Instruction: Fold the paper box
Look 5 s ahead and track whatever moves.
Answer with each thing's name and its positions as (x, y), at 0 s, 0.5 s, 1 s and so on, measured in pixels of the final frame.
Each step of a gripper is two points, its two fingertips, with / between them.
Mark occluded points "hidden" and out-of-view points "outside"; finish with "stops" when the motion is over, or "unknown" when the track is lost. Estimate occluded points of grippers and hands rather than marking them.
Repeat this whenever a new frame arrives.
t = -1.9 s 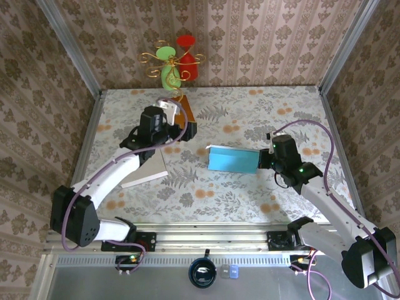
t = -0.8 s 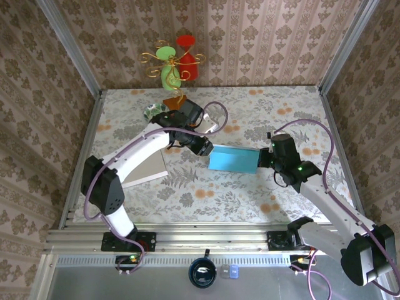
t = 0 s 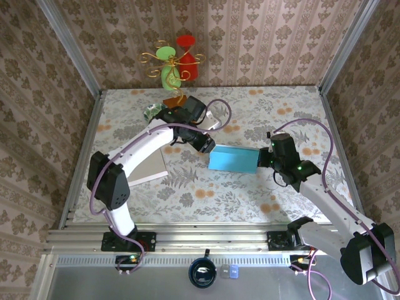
blue paper box: (233, 159) (233, 159) (233, 158) (233, 157) (233, 158) (233, 159) (234, 160) (235, 165) (238, 169) stops
robot's left gripper: (206, 143)/(212, 148) (208, 145)/(210, 147) (208, 143)/(210, 145) (210, 144)/(210, 144) (211, 145)/(211, 145) (212, 144)/(212, 144) (210, 147)/(211, 147) (210, 152)/(211, 152) (212, 154)/(213, 154) (212, 157)/(213, 157) (208, 157)/(214, 159)
robot's right gripper: (262, 152)/(262, 152) (262, 151)/(262, 152) (262, 151)/(263, 151) (262, 150)/(263, 150) (262, 150)/(262, 150) (262, 149)/(262, 149) (261, 150)/(262, 150) (261, 154)/(263, 154) (261, 151)/(269, 162) (261, 159)/(262, 172) (262, 161)/(262, 169)

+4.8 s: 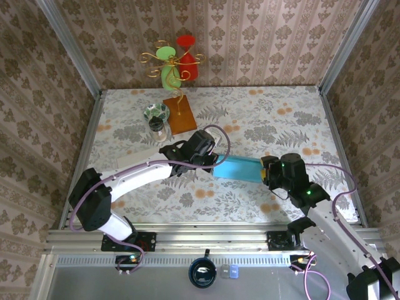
blue paper box: (238, 169) (238, 168) (238, 167) (238, 166) (238, 166) (238, 166) (238, 166) (238, 166) (235, 161) (232, 156) (231, 155)
robot's left gripper: (212, 157)/(213, 157) (202, 151)/(210, 152) (208, 154)/(215, 152) (209, 159)/(215, 157) (211, 158)/(215, 157) (211, 158)/(215, 157) (211, 158)/(215, 157) (210, 158)/(214, 158) (210, 161)/(214, 162) (207, 168)/(213, 170) (206, 166)/(212, 167)
robot's right gripper: (261, 160)/(262, 169) (261, 161)/(261, 168) (260, 159)/(260, 167) (260, 160)/(260, 167) (261, 157)/(263, 167) (262, 161)/(264, 169) (262, 162)/(263, 168) (262, 152)/(263, 169) (256, 154)/(257, 168) (253, 161)/(256, 172) (257, 159)/(269, 176)

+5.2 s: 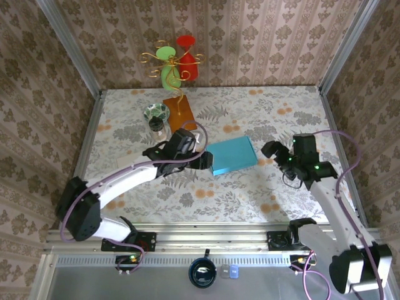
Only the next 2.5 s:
robot's left gripper: (196, 157)/(210, 159) (143, 151)/(165, 145) (117, 161)/(139, 151) (113, 153)/(136, 148) (116, 145)/(138, 144) (116, 144)/(138, 142)
robot's right gripper: (265, 150)/(280, 165) (295, 148)/(318, 160) (275, 148)/(297, 152) (271, 138)/(292, 141) stops

